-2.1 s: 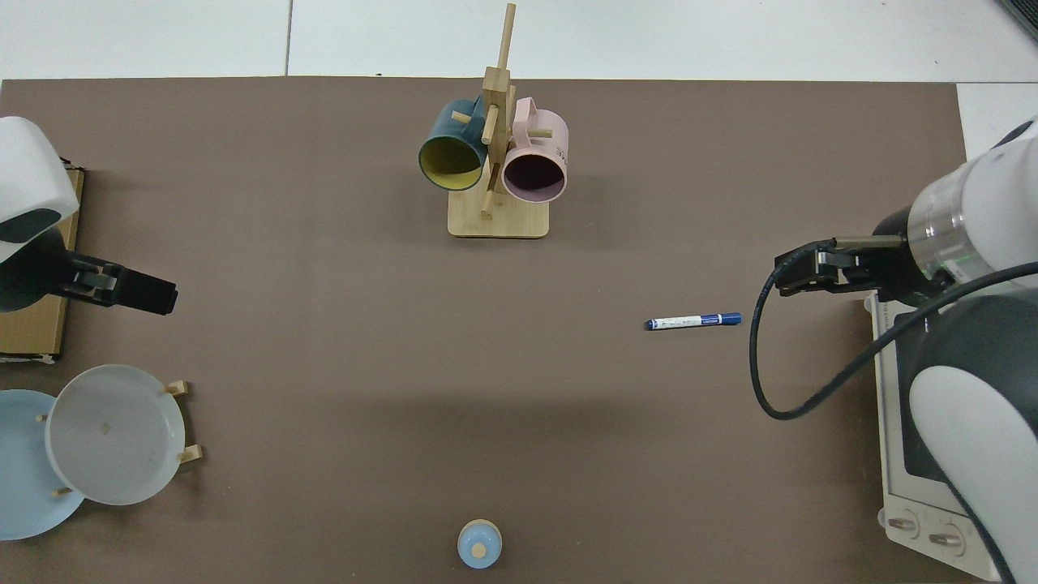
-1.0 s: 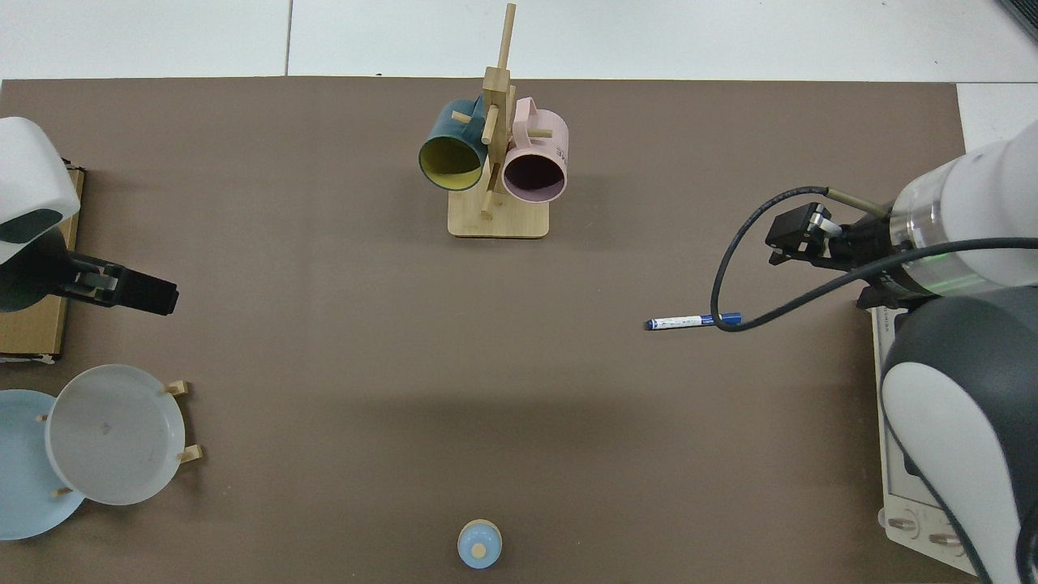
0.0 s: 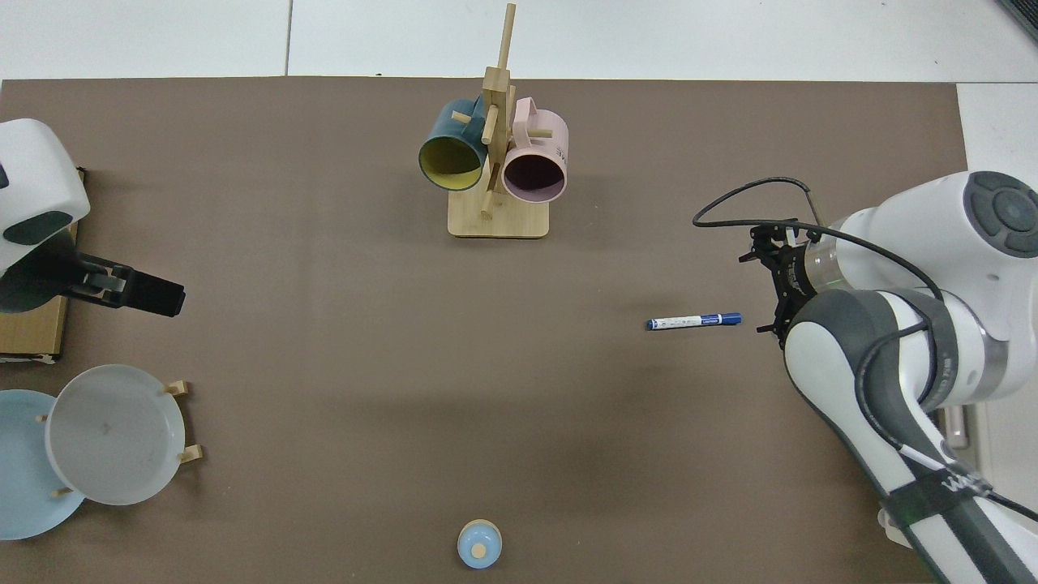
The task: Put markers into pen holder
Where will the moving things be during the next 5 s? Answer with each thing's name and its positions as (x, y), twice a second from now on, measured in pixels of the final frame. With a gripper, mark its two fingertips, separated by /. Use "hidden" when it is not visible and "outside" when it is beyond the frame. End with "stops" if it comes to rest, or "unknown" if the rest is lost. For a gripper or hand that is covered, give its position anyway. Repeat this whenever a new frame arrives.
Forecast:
white marker with blue cap: (694, 321) (694, 321) (694, 321) (694, 321) (695, 321) (703, 320) (732, 327) (711, 362) (547, 409) (460, 391) (415, 365)
robot's left gripper: (176, 303)/(86, 282) (180, 304)/(90, 282) (181, 304)/(91, 282) (181, 304)/(91, 282) (181, 304)/(91, 282) (182, 304)/(92, 282) (182, 304)/(93, 282) (175, 311)/(92, 275) (166, 332)/(124, 256) (233, 384)/(212, 305) (321, 430)/(307, 349)
robot's right gripper: (762, 327)/(745, 263) (720, 349)/(706, 291) (707, 351)/(696, 296) (712, 348)/(700, 296) (709, 335)/(702, 306) (717, 320)/(715, 311) (760, 323)/(756, 312) (746, 355)/(741, 342) (581, 414)/(577, 399) (494, 396)/(492, 382) (447, 369)/(445, 355)

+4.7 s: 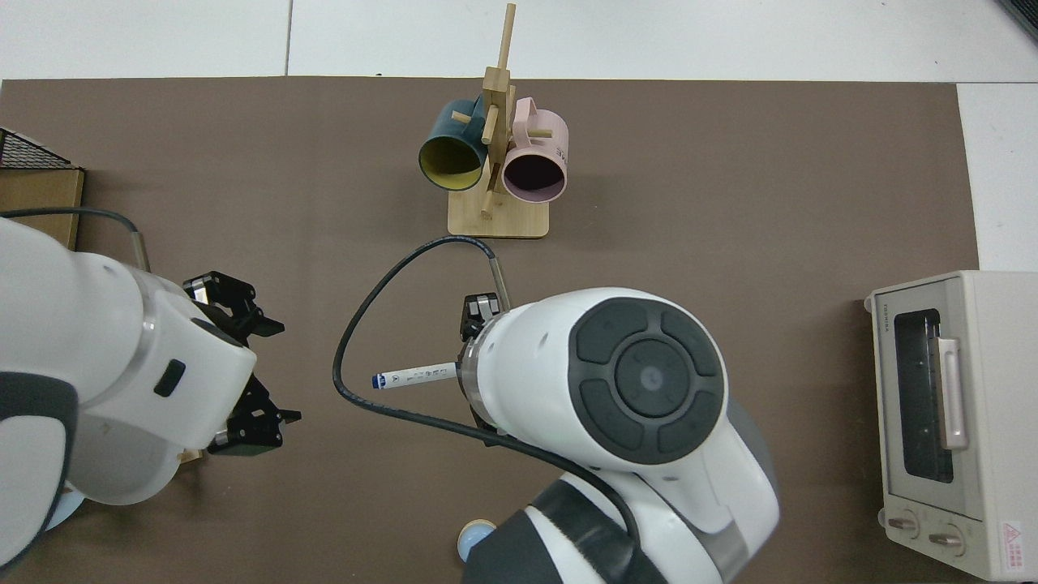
white marker with blue cap: (433, 373) (402, 358) (401, 356) (401, 356) (401, 358) (402, 352) (347, 338) (192, 316) (91, 297) hidden hidden
robot's left gripper: (287, 413)/(272, 332) (347, 423)/(332, 345) (396, 413)/(378, 341) (410, 381)/(401, 350) (409, 371)/(404, 354) (407, 369)/(401, 354) (353, 361)/(346, 346) (158, 349)/(147, 335) outside outside outside
robot's right gripper: (471, 378)/(469, 363) (437, 364)/(436, 350) (434, 362)/(433, 348) (436, 366)/(435, 352) (438, 365)/(436, 351) (502, 361)/(488, 301) (672, 359)/(601, 304) (785, 337)/(695, 321) (825, 318)/(734, 320) (844, 313)/(752, 314) (871, 307)/(779, 306)

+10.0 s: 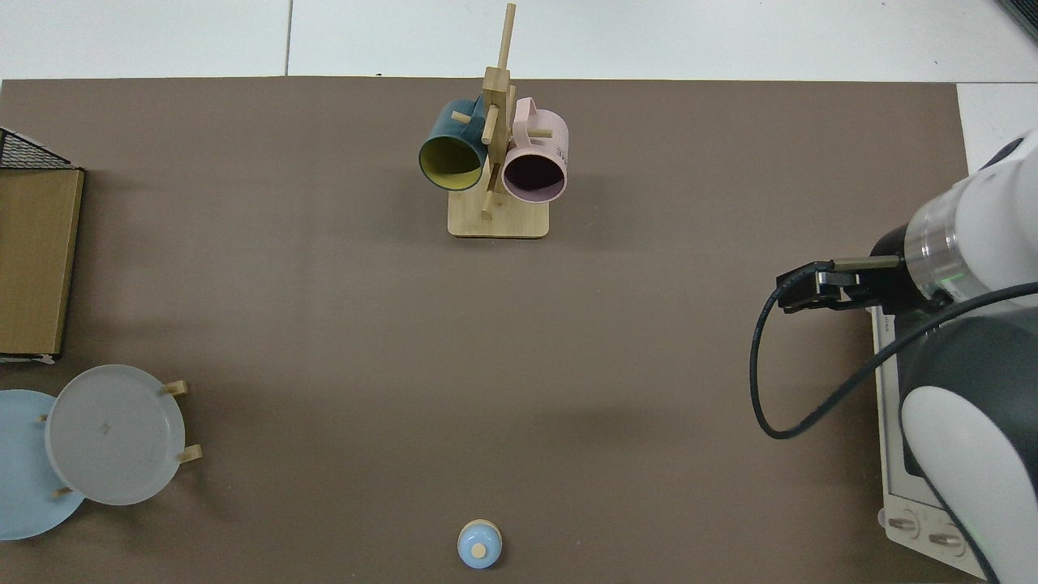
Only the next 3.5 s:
robot's left gripper: outside outside outside (114, 335)/(31, 306) (139, 301)/(50, 278) (145, 302)/(56, 280) (163, 306)/(73, 291) (173, 308)/(83, 293)

